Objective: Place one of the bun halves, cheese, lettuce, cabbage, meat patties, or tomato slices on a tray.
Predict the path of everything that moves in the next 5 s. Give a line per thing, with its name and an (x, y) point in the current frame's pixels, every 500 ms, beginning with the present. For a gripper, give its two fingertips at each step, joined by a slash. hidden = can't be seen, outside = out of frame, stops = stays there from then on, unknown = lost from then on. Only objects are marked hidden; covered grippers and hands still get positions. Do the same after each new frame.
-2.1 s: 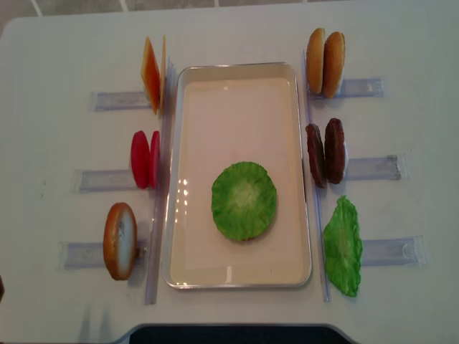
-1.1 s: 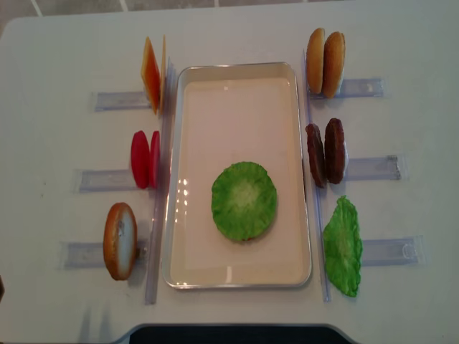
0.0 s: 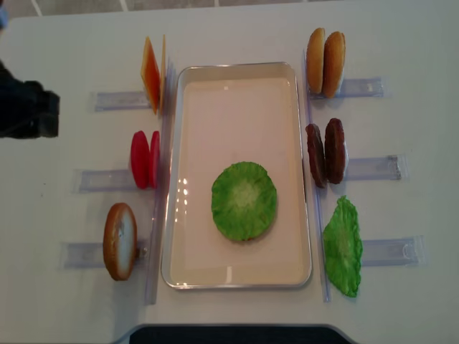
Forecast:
red tomato slice: (155, 159) (155, 159) (155, 159) (155, 159) (155, 159) (155, 159) (155, 159) (154, 159) (153, 159) (153, 159) (155, 145)
black robot gripper: (26, 137)/(54, 135) (70, 121)/(98, 120) (113, 126)/(140, 127) (133, 137)/(160, 140) (140, 146)/(167, 149) (146, 155)/(171, 159) (148, 160)/(170, 165) (150, 161)/(166, 165) (151, 162)/(161, 164) (152, 162)/(158, 164) (152, 147)/(158, 149)

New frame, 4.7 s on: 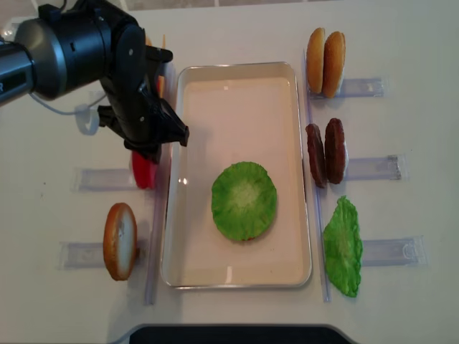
red tomato slice: (153, 158) (156, 134) (152, 126) (142, 156) (200, 148) (257, 149) (255, 178) (255, 198) (256, 202) (255, 203) (252, 209)
black robot gripper: (152, 162)/(158, 163) (153, 136)/(158, 137) (148, 128)/(153, 129) (137, 161)/(142, 161) (195, 148)/(200, 145) (248, 150)/(252, 147) (248, 176)/(252, 174) (249, 196)/(253, 193) (250, 200)/(254, 198) (250, 201)/(255, 198) (227, 197)/(240, 189)

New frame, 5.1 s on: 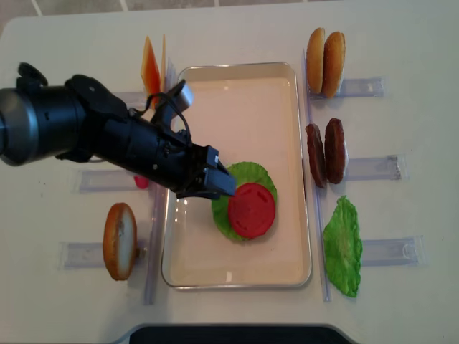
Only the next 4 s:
black robot gripper: (221, 196)/(236, 186) (176, 165)/(190, 155) (109, 153)/(127, 148) (56, 159)/(78, 158) (26, 188)/(47, 185) (12, 234)/(30, 227) (1, 280)/(14, 264) (8, 328)/(8, 257) (10, 343)/(11, 273)

